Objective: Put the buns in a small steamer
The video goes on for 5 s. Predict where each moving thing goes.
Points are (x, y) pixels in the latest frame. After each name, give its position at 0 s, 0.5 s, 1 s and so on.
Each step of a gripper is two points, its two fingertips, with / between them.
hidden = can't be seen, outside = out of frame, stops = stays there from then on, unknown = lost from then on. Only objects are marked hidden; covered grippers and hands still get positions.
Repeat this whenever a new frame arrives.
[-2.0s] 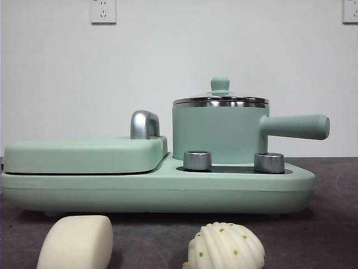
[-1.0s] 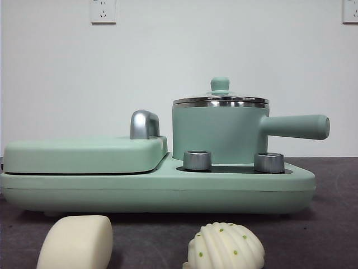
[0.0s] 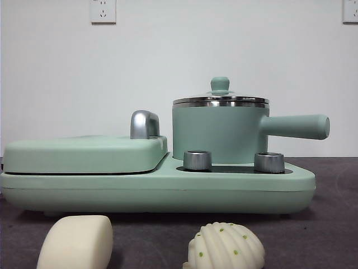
glass lid with green knob: (220, 94) (220, 94) (220, 94) (220, 94) (220, 94) (220, 94) (220, 94) (220, 94) (206, 68) (148, 38) (88, 28)
left gripper: outside (70, 27)/(73, 22) (80, 25)/(94, 10) (146, 31)/(162, 18) (198, 61)/(217, 52) (212, 83)/(234, 77) (214, 89)/(233, 85) (216, 89)/(232, 86) (203, 57)/(218, 53) (147, 19)/(161, 14) (94, 5)/(108, 2)
right gripper: outside (305, 9)/(309, 13) (304, 15)/(317, 21) (303, 14)/(317, 22) (303, 14)/(317, 22) (302, 14)/(317, 21) (302, 13)/(317, 21) (302, 13)/(317, 21) (302, 13)/(317, 21) (294, 7)/(311, 19) (222, 25)/(238, 44)

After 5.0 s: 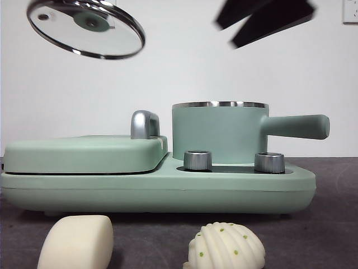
glass lid with green knob: (86, 27) (70, 23) (64, 24) stops
plain white steamed bun: (76, 248) (76, 248) (76, 248) (76, 248) (76, 202) (174, 100) (237, 27) (230, 54) (218, 100) hidden hidden
left gripper: (92, 4)/(106, 2) (77, 0)/(89, 0) (72, 2)/(85, 0) stops
right gripper: (219, 26)/(234, 45) (115, 105)/(144, 111) (63, 214)/(96, 203) (54, 263)/(87, 246) (59, 219)/(97, 207) (159, 102)/(201, 115) (223, 22)/(260, 40) (217, 54)/(247, 64) (202, 103)/(228, 106) (195, 126)/(228, 127) (200, 82)/(235, 90)

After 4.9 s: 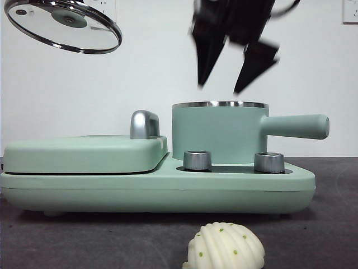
ridged bun with green specks: (225, 251) (225, 251) (225, 251) (225, 251) (225, 250) (225, 250) (270, 124) (260, 33) (241, 58) (229, 97) hidden
right gripper: (201, 86)/(236, 93) (191, 55)/(230, 72) (205, 140)/(230, 136) (208, 208)/(233, 192) (203, 236)/(228, 220) (218, 263)/(236, 250) (261, 140)/(289, 130) (247, 39)/(277, 39) (230, 64)/(255, 63) (220, 103)/(240, 102) (218, 128)/(237, 127)

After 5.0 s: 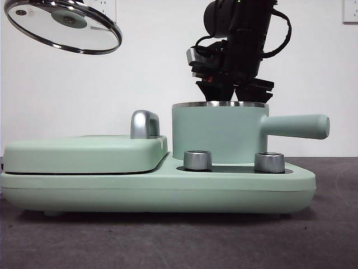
glass lid with green knob: (63, 25) (63, 25) (63, 25) (74, 28) (119, 43) (185, 57) (209, 71) (217, 83) (220, 89) (220, 92) (220, 94)
left gripper: (71, 3)/(84, 1) (71, 3)/(84, 1) (71, 3)/(84, 1) (80, 7)/(93, 4) (120, 24)/(134, 21) (183, 44)/(197, 39) (205, 61)/(220, 56) (213, 74)/(228, 68) (216, 80)/(231, 76) (216, 85)/(232, 81) (215, 90)/(233, 86)
right gripper: (218, 129)/(237, 128) (204, 72)/(237, 77) (228, 36)/(262, 46) (297, 52)/(330, 61) (342, 30)/(357, 39) (344, 32)/(357, 42) stops

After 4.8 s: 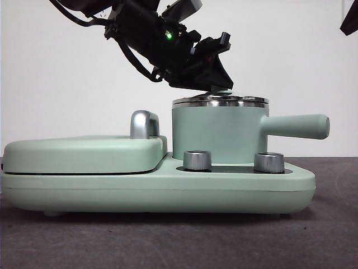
left gripper: (217, 90)/(232, 86) (213, 90)/(234, 86) (188, 60)/(212, 48) (135, 56)/(161, 39) (78, 66)/(105, 45) (59, 64)/(75, 49) (62, 58)/(69, 51) (47, 49)/(51, 44) (26, 38)/(29, 32) outside outside
right gripper: (344, 32)/(357, 42) (344, 32)/(357, 42) (343, 32)/(357, 42) (310, 35)/(339, 48) (273, 47)/(309, 63) (267, 54)/(289, 65) (274, 53)/(282, 58) (275, 53)/(280, 57) stops

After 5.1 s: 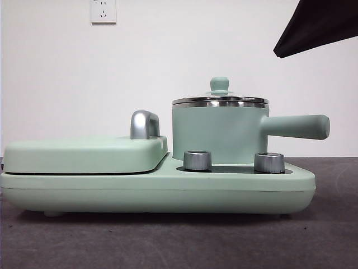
right gripper: (275, 53)/(280, 57) (276, 52)/(281, 56) (332, 40)/(337, 45) outside outside outside outside outside outside outside outside

